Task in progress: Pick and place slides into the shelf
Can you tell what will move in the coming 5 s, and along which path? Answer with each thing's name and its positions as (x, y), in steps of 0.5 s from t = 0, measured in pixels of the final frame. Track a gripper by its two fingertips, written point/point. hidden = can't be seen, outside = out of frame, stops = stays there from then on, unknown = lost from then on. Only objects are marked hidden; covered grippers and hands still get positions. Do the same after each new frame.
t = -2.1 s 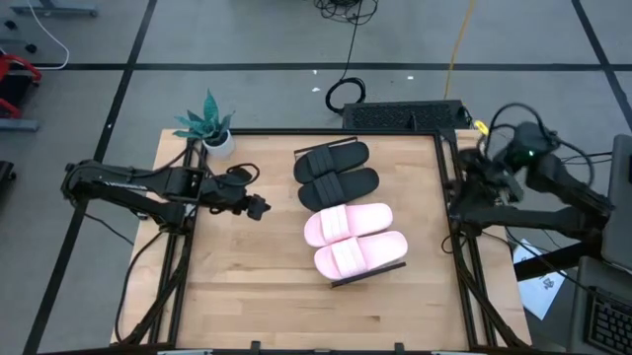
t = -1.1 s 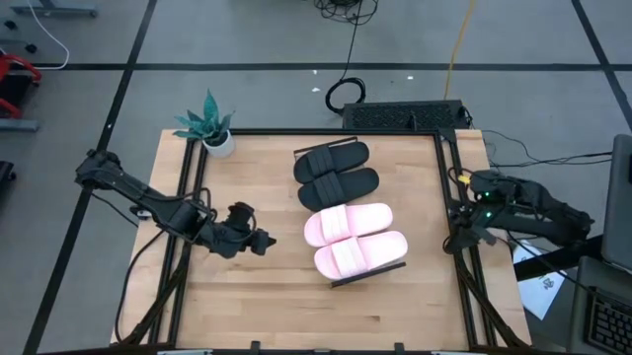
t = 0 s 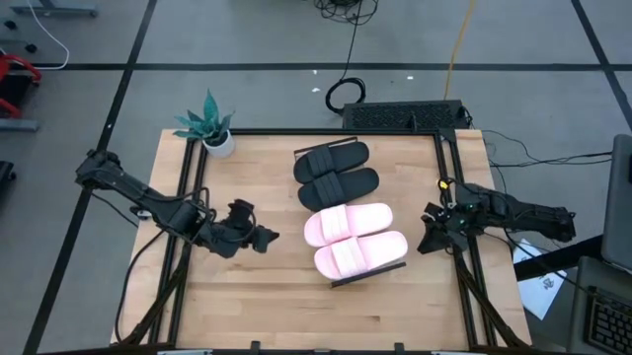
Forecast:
black shoe rack: (348, 211) (348, 211) (348, 211) (348, 211) (348, 209) (348, 208) (348, 204) (348, 202) (346, 200) (342, 200) (336, 201)
black slide sandal: (332, 161) (332, 161) (332, 161) (332, 161) (332, 160) (332, 159) (333, 155) (333, 152) stops
black slide sandal: (339, 188) (339, 188) (339, 188) (339, 188) (339, 186) (339, 186) (339, 181) (339, 178) (339, 175) (337, 174) (334, 175)
pink slide sandal: (348, 224) (348, 224) (348, 224) (348, 224) (348, 222) (348, 221) (349, 215) (348, 212) (347, 209) (342, 207) (335, 209)
pink slide sandal: (360, 254) (360, 254) (360, 254) (360, 254) (360, 252) (361, 252) (361, 246) (360, 242) (358, 239) (352, 237) (342, 240)
robot's left gripper: (271, 231)/(279, 235) (291, 291)/(296, 296) (318, 295)/(324, 302) (328, 288)/(334, 297) (328, 279)/(335, 288) (330, 278)/(337, 286) (333, 271)/(340, 279) (336, 271)/(338, 274) (334, 268)/(337, 272) (325, 268)/(328, 271) (310, 266)/(314, 269)

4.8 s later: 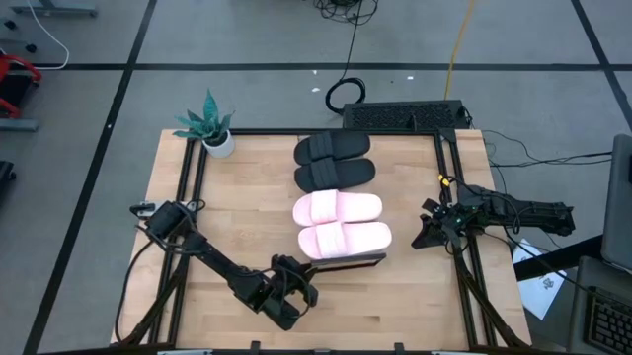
robot's left gripper: (315, 265)/(319, 269) (306, 266)/(309, 269) (302, 266)/(306, 269) (297, 267)/(301, 270) (292, 283)/(295, 285) (271, 268)/(274, 272) (227, 199)/(229, 203) (218, 183)/(221, 187) (236, 201)/(238, 205) (248, 186)/(250, 190) (252, 187)/(253, 190)
robot's right gripper: (414, 249)/(412, 248) (413, 248)/(411, 246) (413, 248)/(411, 246) (413, 248)/(411, 246) (413, 248)/(411, 247) (420, 229)/(415, 227) (440, 195)/(437, 191) (423, 187)/(423, 181) (423, 180)/(424, 175) (432, 179)/(433, 174) (417, 189)/(417, 184)

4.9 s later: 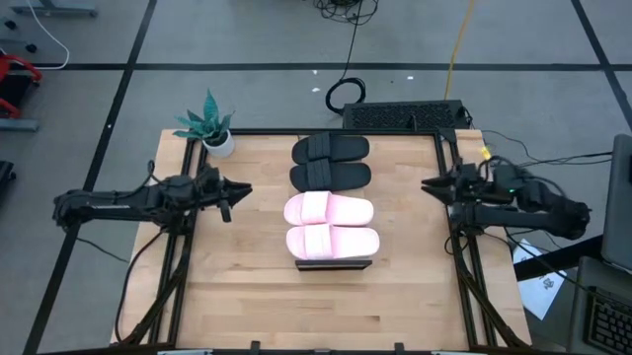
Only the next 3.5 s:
robot's left gripper: (252, 187)/(253, 190) (252, 189)/(253, 192) (253, 196)/(255, 199) (253, 200)/(254, 204) stops
robot's right gripper: (421, 187)/(422, 182) (419, 189)/(419, 185) (406, 197)/(407, 193) (397, 206)/(398, 202) stops

